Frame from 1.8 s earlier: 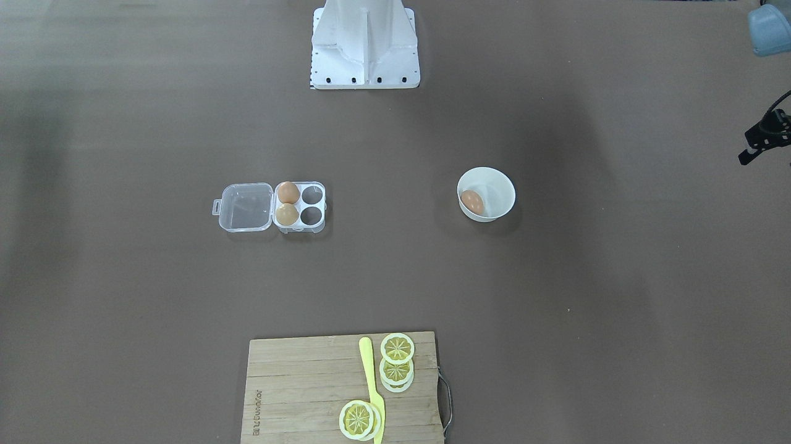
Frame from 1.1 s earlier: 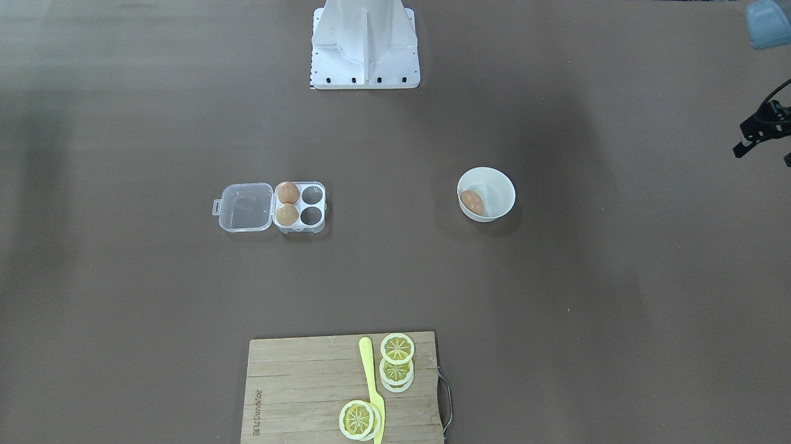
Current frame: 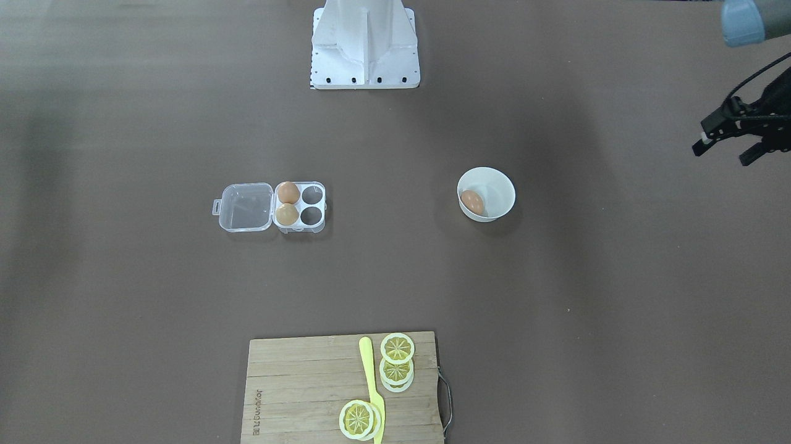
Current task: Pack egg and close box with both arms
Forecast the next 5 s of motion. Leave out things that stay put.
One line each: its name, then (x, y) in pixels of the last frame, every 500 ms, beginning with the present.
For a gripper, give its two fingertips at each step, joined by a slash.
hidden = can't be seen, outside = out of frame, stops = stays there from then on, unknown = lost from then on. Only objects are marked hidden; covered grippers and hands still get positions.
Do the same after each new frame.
brown egg: (472, 201) (472, 201) (472, 201) (473, 202) (473, 202) (477, 203) (478, 204) (478, 205) (463, 197) (442, 189) (400, 190)
robot's left gripper: (740, 162)/(697, 153) (607, 166)/(566, 163) (524, 172)/(494, 174) (498, 180)/(475, 184) (492, 191)/(467, 195) (489, 195)/(468, 198) (488, 198)/(467, 201) (484, 199)/(466, 202) (478, 190)/(460, 191) (451, 186)/(431, 185) (401, 196)/(379, 190)
robot's right gripper: outside outside (35, 183)/outside (50, 183)/outside (55, 183)/(5, 202) stops

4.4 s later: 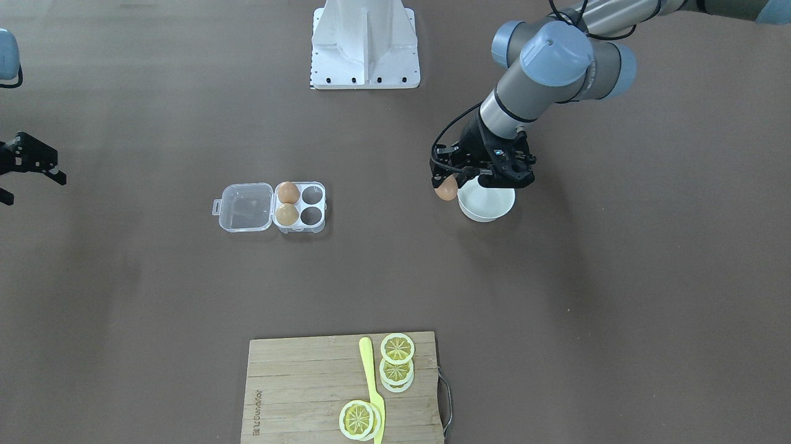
brown egg: (446, 189) (404, 190) (362, 192) (338, 193) (332, 195) (324, 194) (317, 193) (311, 190) stops
robot's left gripper: (457, 185)/(437, 184) (405, 195)/(383, 189) (363, 201)/(342, 190) (348, 198)/(328, 185) (342, 202)/(324, 190) (331, 200)/(313, 189) (326, 202)/(310, 190) (319, 197)/(303, 185) (314, 193)/(299, 181) stops
robot's right gripper: (56, 182)/(6, 201) (60, 181)/(10, 200) (63, 181)/(13, 200) (68, 179)/(17, 198) (71, 177)/(20, 198) (72, 176)/(22, 197) (73, 175)/(23, 196) (75, 173)/(25, 194) (77, 171)/(28, 191) stops

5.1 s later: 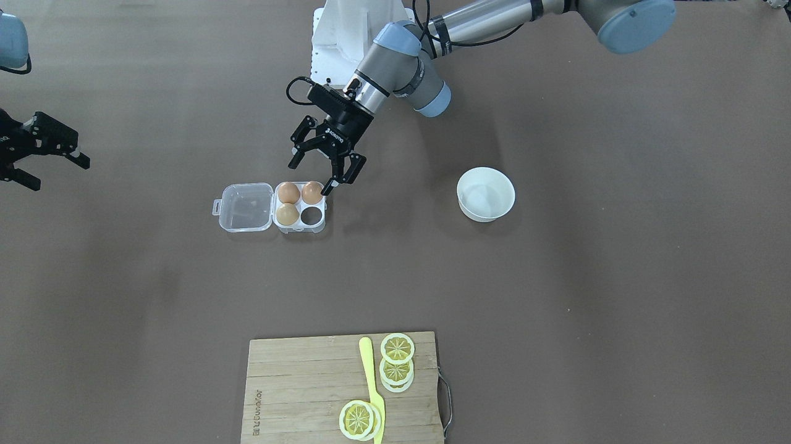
robot's left gripper: (317, 194)/(292, 174) (317, 188)/(284, 159) (351, 214)/(323, 191) (356, 206)/(356, 206) (351, 210)/(351, 210) (345, 218)/(345, 218) (334, 216)/(334, 216) stops
robot's right gripper: (81, 165)/(33, 186) (82, 164)/(34, 185) (126, 179)/(78, 197) (168, 187)/(122, 204) (180, 190)/(136, 206) (197, 203)/(154, 217) (201, 207)/(159, 221) (200, 215)/(159, 226) (196, 217)/(175, 222) (192, 217)/(192, 217) (195, 213)/(195, 213)

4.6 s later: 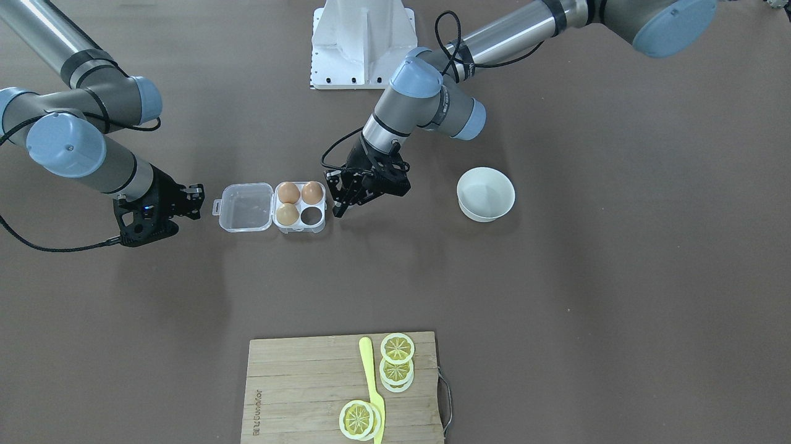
robot's right gripper: (193, 217)/(193, 217) (194, 212)/(194, 212) (184, 211)/(184, 211) (194, 217)/(194, 217) (205, 220)/(205, 220) (208, 221)/(208, 221) (213, 219)/(213, 219) (212, 219)/(212, 219) (206, 221)/(206, 221) (208, 217)/(208, 217) (216, 212)/(216, 212)

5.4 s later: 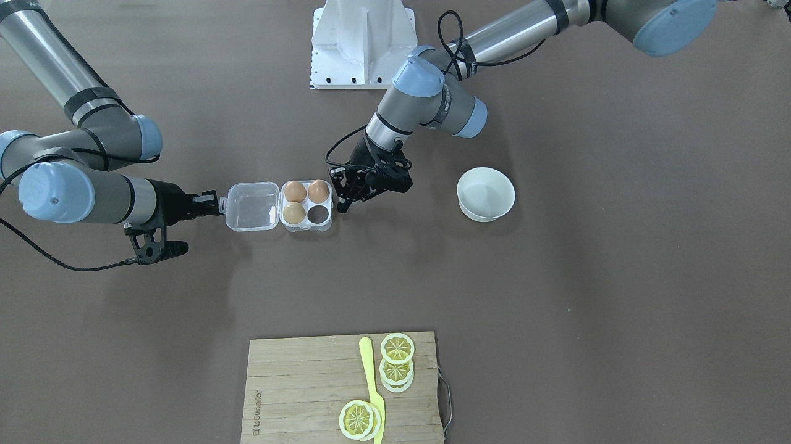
clear plastic egg box with hinged lid: (278, 206) (280, 205) (281, 204) (284, 203) (288, 202) (292, 201) (296, 201) (299, 201) (301, 201) stops
robot's left gripper: (339, 211)/(339, 211) (336, 207)/(336, 207) (335, 206)/(335, 206) (335, 206)/(335, 206) (335, 206)/(335, 206) (336, 205)/(336, 205) (336, 204)/(336, 204) (334, 203)/(334, 203) (331, 197)/(331, 197) (352, 189)/(352, 189) (390, 168)/(390, 168)
robot's right gripper: (218, 212)/(218, 212) (221, 208)/(221, 208) (227, 203)/(227, 203) (238, 200)/(238, 200) (248, 191)/(248, 191) (258, 186)/(258, 186) (273, 180)/(273, 180) (287, 177)/(287, 177) (309, 173)/(309, 173) (322, 168)/(322, 168) (233, 183)/(233, 183)

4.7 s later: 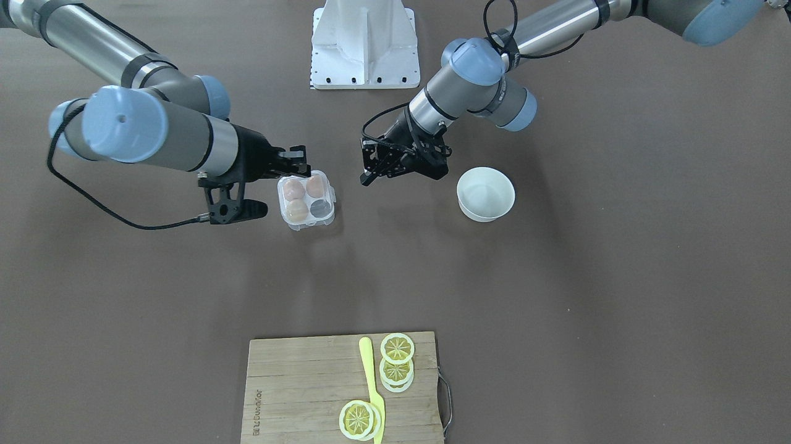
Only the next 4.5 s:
robot's left gripper: (363, 183)/(363, 183) (435, 166)/(435, 166) (577, 191)/(556, 181) (774, 206)/(726, 191) outside outside outside outside outside outside
robot's right gripper: (305, 173)/(305, 173) (157, 195)/(156, 195) (20, 214)/outside outside outside outside outside outside outside outside

